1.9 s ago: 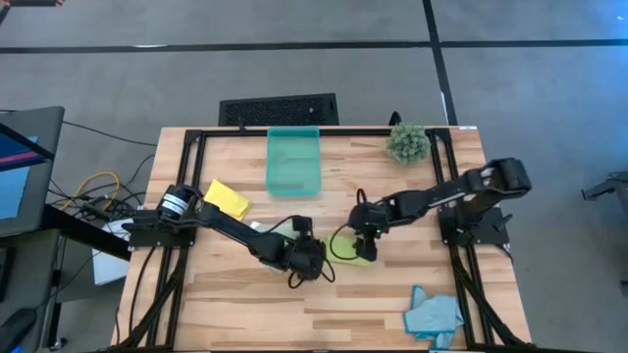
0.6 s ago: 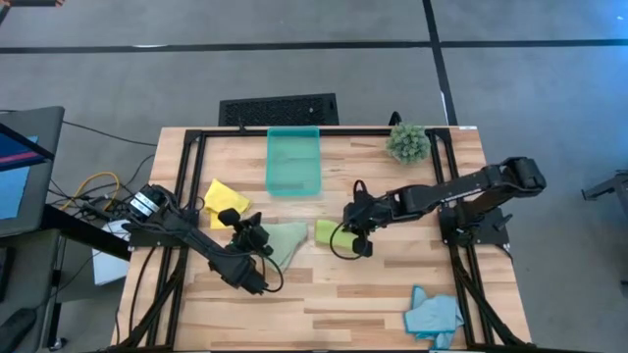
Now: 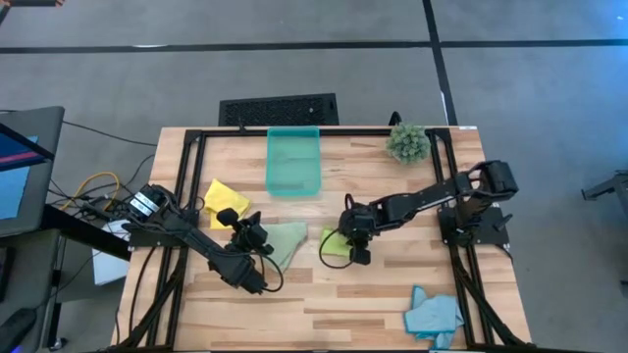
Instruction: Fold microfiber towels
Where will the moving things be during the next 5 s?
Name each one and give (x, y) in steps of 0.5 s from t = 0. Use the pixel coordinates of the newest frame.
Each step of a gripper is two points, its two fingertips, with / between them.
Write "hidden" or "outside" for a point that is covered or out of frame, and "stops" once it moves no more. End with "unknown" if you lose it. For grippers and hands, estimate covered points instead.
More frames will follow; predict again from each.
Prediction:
lime green towel: (344, 243) (343, 242) (342, 240) (341, 227) (321, 190) (301, 153) (291, 132) (294, 139) stops
robot's left gripper: (259, 211)/(259, 211) (263, 212)/(263, 212) (263, 213)/(263, 213) (263, 213)/(263, 213) (260, 211)/(260, 211) (250, 208)/(250, 208) (249, 206)/(249, 206) (251, 199)/(251, 199) stops
robot's right gripper: (348, 244)/(348, 239) (342, 237)/(344, 222) (343, 239)/(344, 234) (344, 230)/(344, 229) (340, 214)/(340, 213) (306, 153)/(306, 152) (291, 134)/(291, 132) (294, 139)/(294, 137) (295, 139)/(295, 134) (295, 135)/(295, 124) (297, 140)/(296, 136)

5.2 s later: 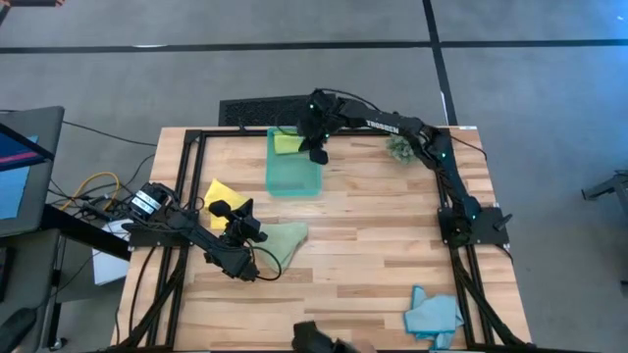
blue towel: (433, 318) (433, 318) (433, 318) (433, 318) (433, 318) (429, 298) (358, 253) (360, 262) (362, 272) (358, 273) (352, 272)
robot's left gripper: (251, 199)/(251, 199) (253, 206)/(253, 206) (268, 220)/(268, 220) (294, 243)/(294, 243) (301, 250)/(301, 250) (302, 255)/(302, 255) (300, 259)/(300, 259) (301, 257)/(301, 257) (303, 258)/(303, 258) stops
robot's right gripper: (299, 152)/(299, 151) (314, 198)/(314, 197) (367, 281)/(367, 279) (408, 325)/(406, 312) (415, 338)/(411, 328) (408, 306)/(408, 305) (371, 253)/(371, 252) (367, 280)/(367, 272) (360, 283)/(361, 268) (356, 254)/(356, 253) (375, 244)/(376, 243)

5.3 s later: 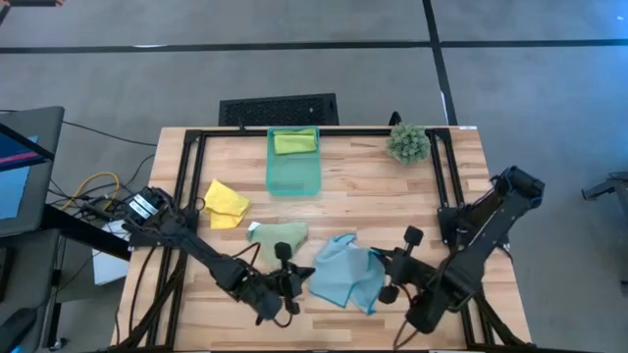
blue towel: (348, 272) (350, 272) (352, 272) (353, 272) (353, 269) (351, 259) (348, 248) (355, 256) (364, 293) (356, 267) (356, 248)
robot's left gripper: (316, 270)/(316, 271) (333, 301)/(331, 308) (343, 300)/(339, 309) (341, 304)/(341, 305) (336, 297)/(336, 297) (319, 282)/(319, 282) (322, 201)/(322, 201) (325, 218)/(325, 218) (317, 291)/(317, 291) (320, 196)/(320, 196) (324, 229)/(324, 229)
robot's right gripper: (372, 249)/(372, 248) (382, 239)/(383, 238) (382, 239)/(382, 238) (383, 243)/(384, 242) (393, 276)/(393, 275) (432, 299)/(432, 298) (400, 224)/(401, 224) (397, 228)/(397, 228) (425, 297)/(425, 295) (392, 219)/(393, 218) (390, 233)/(390, 233)

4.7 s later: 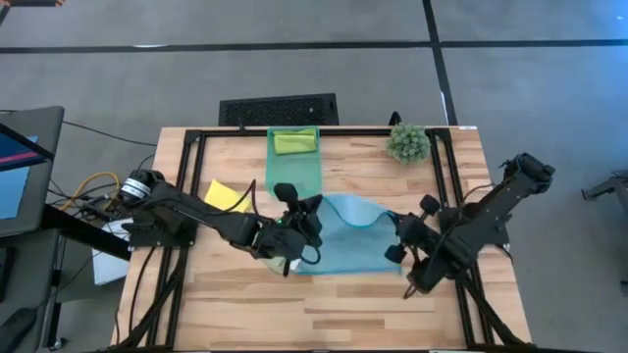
blue towel: (349, 236) (361, 256) (358, 257) (355, 258) (357, 259) (359, 260) (361, 261) (363, 258) (365, 256) stops
robot's left gripper: (322, 197)/(322, 197) (322, 262)/(322, 262) (325, 248)/(325, 248) (326, 204)/(326, 204) (317, 227)/(317, 227) (313, 237)/(313, 237) (324, 247)/(324, 247) (329, 246)/(329, 246) (322, 246)/(322, 246) (325, 239)/(325, 239) (320, 220)/(320, 223)
robot's right gripper: (388, 212)/(389, 212) (395, 278)/(395, 277) (417, 266)/(417, 265) (405, 222)/(405, 221) (400, 246)/(400, 246) (399, 268)/(399, 268) (405, 251)/(405, 250) (407, 234)/(408, 234) (400, 252)/(400, 252) (406, 243)/(407, 242) (411, 241)/(416, 231)

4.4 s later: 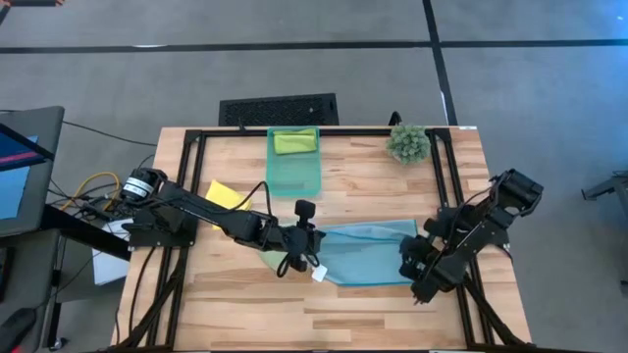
robot's left gripper: (325, 235)/(325, 235) (321, 226)/(321, 227) (320, 218)/(321, 228) (323, 229)/(323, 239) (323, 229)/(322, 239) (323, 229)/(322, 239) (322, 229)/(322, 239) (322, 229)/(322, 239) (323, 234)/(322, 245) (326, 236)/(325, 247) (322, 219)/(321, 228)
robot's right gripper: (408, 239)/(409, 238) (411, 240)/(415, 233) (388, 284)/(389, 269) (346, 284)/(343, 274) (341, 262)/(341, 258) (337, 263)/(337, 261) (340, 266)/(340, 263) (341, 283)/(340, 269) (329, 279)/(329, 279) (342, 274)/(342, 269) (379, 265)/(380, 259)

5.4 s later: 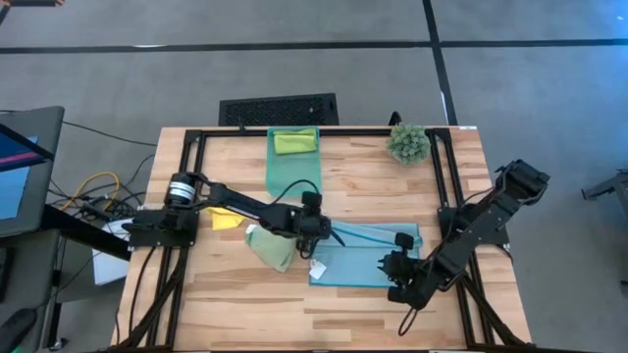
robot's left gripper: (320, 214)/(318, 222) (326, 223)/(326, 224) (325, 240)/(325, 240) (325, 242)/(325, 242) (326, 242)/(326, 242) (327, 243)/(327, 243) (328, 244)/(328, 244) (328, 244)/(328, 244) (330, 229)/(330, 229) (330, 258)/(330, 258) (324, 185)/(324, 185)
robot's right gripper: (378, 267)/(379, 261) (407, 254)/(408, 246) (408, 247)/(407, 233) (405, 240)/(401, 228) (408, 240)/(404, 231) (407, 239)/(402, 230) (408, 240)/(400, 230) (415, 237)/(411, 231) (414, 228)/(414, 228) (423, 264)/(423, 263) (411, 206)/(411, 205)

